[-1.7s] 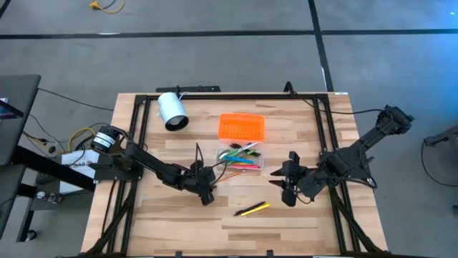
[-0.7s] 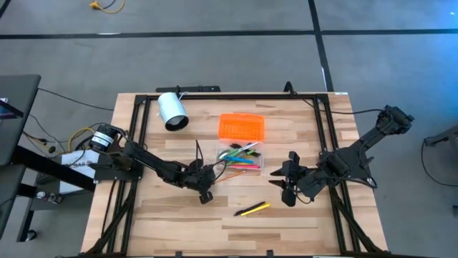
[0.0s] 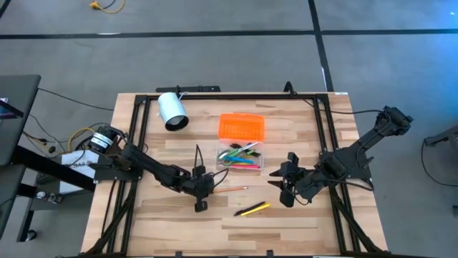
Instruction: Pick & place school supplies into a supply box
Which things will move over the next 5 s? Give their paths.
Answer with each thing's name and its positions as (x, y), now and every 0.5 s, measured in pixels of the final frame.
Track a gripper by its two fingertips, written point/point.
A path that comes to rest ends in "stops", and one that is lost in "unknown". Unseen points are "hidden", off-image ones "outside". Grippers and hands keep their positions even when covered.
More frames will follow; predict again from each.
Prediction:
robot's left gripper: (208, 194)/(208, 194) (208, 193)/(208, 196) (209, 193)/(209, 194) (217, 194)/(217, 194) (222, 191)/(222, 191) (226, 189)/(226, 192) (227, 185)/(227, 194) (229, 190)/(230, 199) (221, 194)/(221, 195) stops

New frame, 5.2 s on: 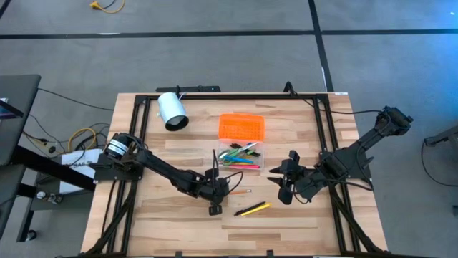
orange pencil: (232, 193) (232, 193) (235, 189) (237, 174) (239, 159) (240, 152) (240, 156) stops
yellow pen: (255, 210) (255, 210) (255, 210) (255, 210) (255, 210) (255, 210) (255, 210) (255, 210) (256, 211) (259, 214) (262, 218)
robot's left gripper: (218, 196)/(218, 196) (222, 193)/(222, 193) (227, 188)/(227, 188) (232, 170)/(232, 170) (232, 152)/(232, 152) (235, 151)/(236, 151) (235, 152)/(237, 158) (236, 167)/(236, 174) (226, 179)/(228, 186) (213, 192)/(216, 199) (206, 193)/(209, 199)
robot's right gripper: (268, 178)/(270, 172) (268, 178)/(270, 172) (268, 178)/(270, 172) (268, 178)/(270, 172) (268, 178)/(270, 172) (268, 177)/(270, 172) (269, 182)/(271, 176) (266, 208)/(266, 202) (259, 209)/(258, 203) stops

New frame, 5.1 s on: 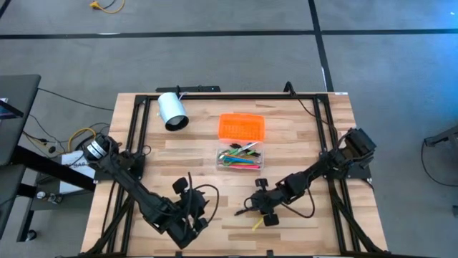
black pen: (250, 209) (248, 202) (245, 196) (242, 185) (238, 157) stops
robot's left gripper: (205, 193)/(209, 200) (205, 192)/(208, 198) (203, 189)/(207, 196) (203, 186)/(207, 193) (203, 184)/(207, 191) (203, 184)/(207, 190) (204, 180)/(208, 187) (206, 177)/(211, 183) (212, 182)/(216, 187) stops
robot's right gripper: (255, 210)/(253, 204) (255, 205)/(254, 203) (252, 199)/(252, 199) (246, 189)/(246, 189) (244, 159)/(244, 159) (244, 155)/(245, 153) (248, 182)/(248, 179) (264, 219)/(262, 216) (267, 227)/(265, 224) (267, 227)/(262, 221) (267, 224)/(260, 216)

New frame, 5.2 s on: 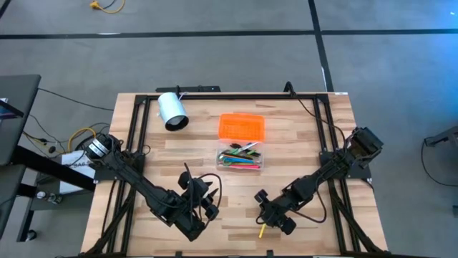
yellow pen: (265, 222) (265, 222) (264, 220) (261, 216) (258, 209) (253, 196) (249, 187) (246, 193) (246, 193) (244, 194) (240, 194)
robot's left gripper: (213, 183)/(218, 188) (213, 183)/(218, 188) (213, 183)/(218, 188) (213, 183)/(217, 188) (212, 182)/(216, 188) (211, 181)/(215, 187) (208, 180)/(213, 186) (207, 179)/(211, 185) (206, 177)/(211, 182) stops
robot's right gripper: (267, 224)/(261, 217) (269, 225)/(263, 218) (265, 218)/(263, 215) (263, 215)/(262, 213) (261, 208)/(261, 207) (255, 199)/(255, 198) (250, 166)/(250, 166) (250, 184)/(250, 183) (248, 197)/(247, 192) (251, 195)/(252, 190) (255, 191)/(255, 190)

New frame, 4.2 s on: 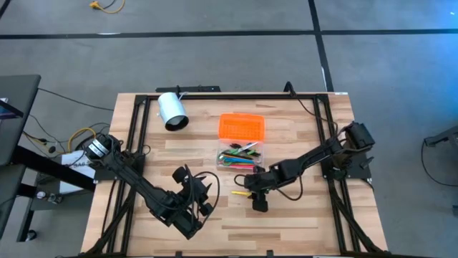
yellow pen: (246, 193) (242, 194) (238, 195) (228, 203) (224, 208) (224, 208) (224, 209) (225, 210) (225, 207) (232, 202) (239, 190)
robot's left gripper: (206, 177)/(211, 183) (205, 176)/(210, 182) (205, 176)/(209, 182) (204, 176)/(209, 182) (204, 189)/(208, 195) (216, 201)/(217, 207) (224, 201)/(224, 208) (222, 205)/(222, 211) (220, 207)/(220, 208) (226, 202)/(227, 203) (237, 190)/(237, 191)
robot's right gripper: (248, 198)/(249, 192) (254, 192)/(254, 189) (254, 192)/(254, 191) (251, 176)/(251, 176) (245, 188)/(245, 188) (248, 192)/(247, 189) (252, 197)/(252, 190) (256, 199)/(255, 193) (260, 203)/(260, 197) (261, 205)/(262, 199) (266, 207)/(266, 201)

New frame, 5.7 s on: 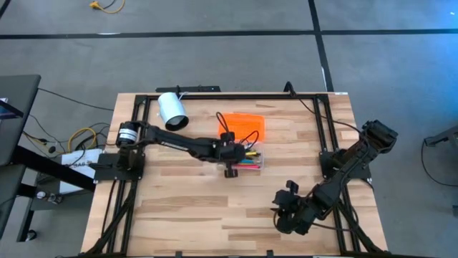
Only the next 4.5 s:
robot's left gripper: (239, 155)/(239, 156) (239, 150)/(240, 153) (239, 143)/(241, 149) (214, 144)/(215, 149) (213, 138)/(215, 143) (210, 136)/(213, 140) (208, 143)/(211, 148) (208, 151)/(210, 155) (202, 154)/(205, 158) (199, 148)/(202, 152)
robot's right gripper: (271, 209)/(273, 203) (272, 207)/(273, 201) (264, 190)/(267, 184) (259, 168)/(262, 163) (241, 161)/(244, 158) (237, 153)/(241, 149) (239, 134)/(243, 132) (237, 141)/(241, 138) (238, 140)/(242, 138) (243, 132)/(245, 131)

